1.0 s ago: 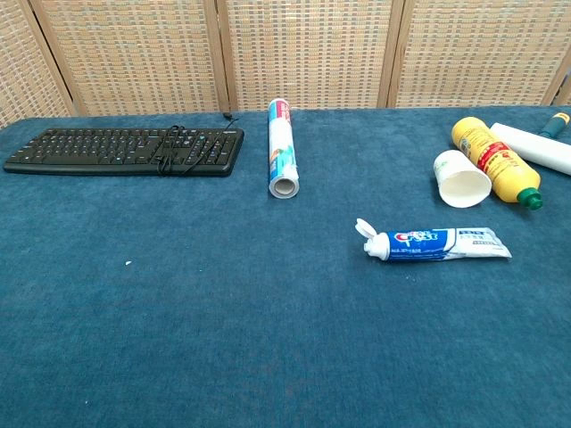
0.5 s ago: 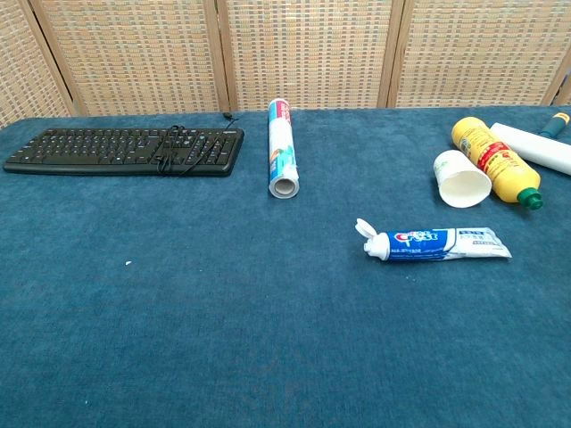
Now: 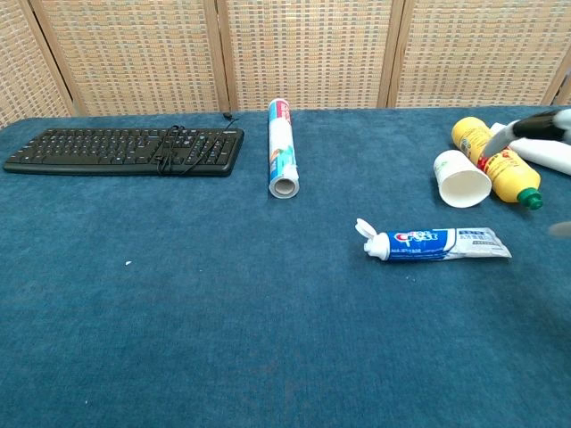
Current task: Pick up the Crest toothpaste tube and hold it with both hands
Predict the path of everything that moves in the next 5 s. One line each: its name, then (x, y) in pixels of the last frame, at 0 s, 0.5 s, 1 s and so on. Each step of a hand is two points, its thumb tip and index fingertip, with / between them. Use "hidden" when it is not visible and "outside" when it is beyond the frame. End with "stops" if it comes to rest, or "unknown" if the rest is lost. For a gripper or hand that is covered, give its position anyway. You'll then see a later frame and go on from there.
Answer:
blue and white Crest toothpaste tube: (434, 244) (434, 244) (434, 244) (434, 244) (421, 236) (382, 195) (305, 164) (263, 155) (247, 159) (241, 148) (240, 128)
left robot hand: outside outside outside outside outside outside (143, 0)/(153, 0) (188, 3)/(186, 0) (239, 29)/(221, 22) (235, 53)/(218, 44) (206, 42)/(195, 43)
right robot hand: (551, 230)/(485, 153) (480, 251)/(430, 200) (469, 266)/(426, 224) (459, 259)/(425, 228) (449, 249)/(419, 221) (411, 207)/(380, 179) (337, 174)/(304, 147) (294, 165)/(261, 137) (278, 169)/(244, 141) (273, 159)/(240, 129) (271, 138)/(240, 107)

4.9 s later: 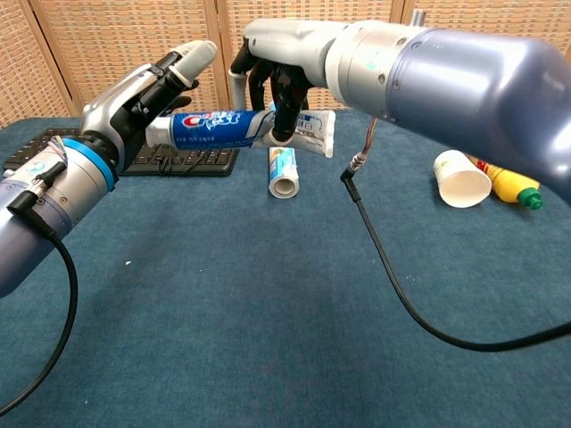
blue and white Crest toothpaste tube: (240, 130) (245, 122) (260, 126) (272, 124) (274, 122) (275, 121) (278, 122) (284, 122) (290, 123) (306, 129) (349, 158)
left robot hand: (212, 47)/(201, 44) (194, 29)/(186, 45) (205, 23)/(195, 50) (218, 25)/(205, 53) (220, 19)/(206, 49) (221, 10)/(205, 41) (237, 18)/(211, 34) (232, 2)/(210, 29) (231, 0)/(206, 25) (186, 2)/(169, 15) (97, 12)/(76, 2)
right robot hand: (271, 140)/(239, 110) (271, 133)/(242, 102) (275, 135)/(245, 105) (279, 128)/(248, 101) (281, 125)/(250, 99) (282, 125)/(252, 98) (285, 126)/(254, 99) (291, 125)/(260, 99) (296, 124)/(266, 100) (313, 131)/(285, 106) (355, 160)/(328, 137)

